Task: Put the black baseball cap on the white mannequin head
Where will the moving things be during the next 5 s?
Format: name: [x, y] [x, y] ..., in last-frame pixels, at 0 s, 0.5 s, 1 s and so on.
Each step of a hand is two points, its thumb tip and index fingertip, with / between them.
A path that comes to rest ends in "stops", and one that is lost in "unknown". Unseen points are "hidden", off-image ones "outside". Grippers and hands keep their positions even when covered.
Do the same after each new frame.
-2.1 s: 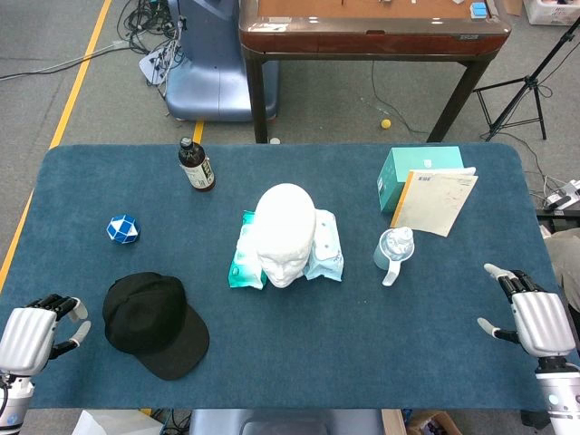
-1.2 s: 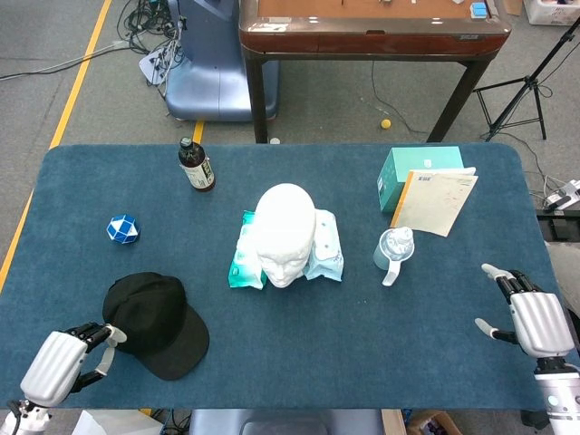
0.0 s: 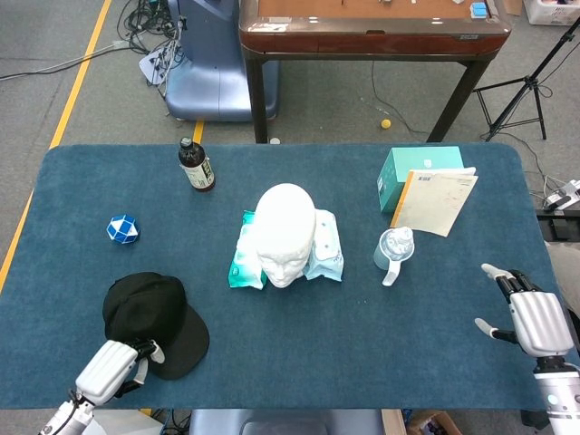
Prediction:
black baseball cap: [154, 324] [146, 309] [140, 291] [138, 292] [138, 292] [138, 292] [138, 292] [138, 292] [135, 288] [130, 279] [126, 270]
left robot hand: [145, 361]/[161, 361] [126, 337]/[141, 335] [100, 314]/[114, 308] [119, 331]/[124, 316] [139, 356]/[138, 339] [151, 356]/[148, 343] [159, 350]/[153, 340] [163, 344]/[155, 335] [158, 338]/[150, 327] [147, 328]/[140, 316] [144, 316]/[138, 301]

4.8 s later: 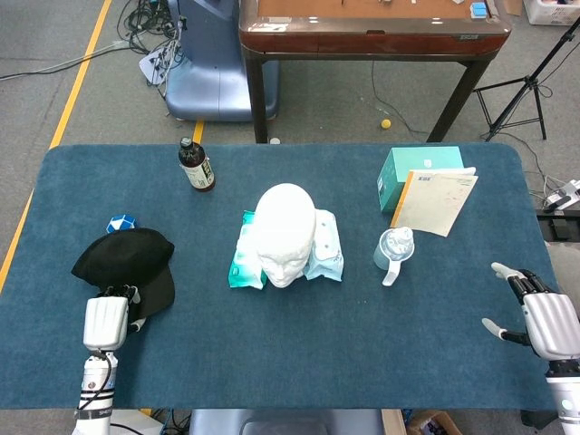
black baseball cap: [126, 272] [125, 267] [124, 265] [120, 260] [117, 254] [131, 227] [150, 208] [219, 208] [278, 219] [302, 234] [291, 235]
left robot hand: [144, 319]/[137, 302] [145, 311]/[139, 300] [143, 307]/[140, 294] [139, 302]/[134, 293] [132, 285]/[125, 278] [135, 276]/[129, 269] [143, 266]/[139, 256] [200, 274]/[196, 253] [259, 286]/[260, 261] [290, 296]/[295, 278] [281, 289]/[285, 274]
right robot hand: [483, 320]/[493, 264] [483, 320]/[493, 264] [483, 319]/[493, 264] [484, 319]/[494, 264] [485, 319]/[495, 264] [486, 320]/[496, 264] [487, 319]/[498, 264] [489, 318]/[502, 262] [494, 317]/[508, 261] stops

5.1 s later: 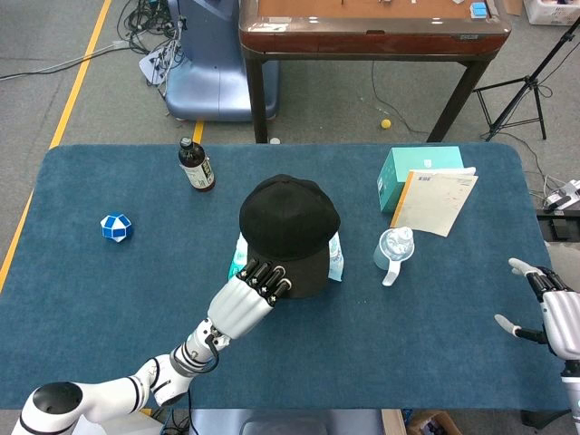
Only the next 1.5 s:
black baseball cap: [289, 235] [281, 244] stops
left robot hand: [279, 288]/[283, 273] [256, 292]/[262, 274] [227, 295]/[241, 260] [150, 311]/[156, 281]

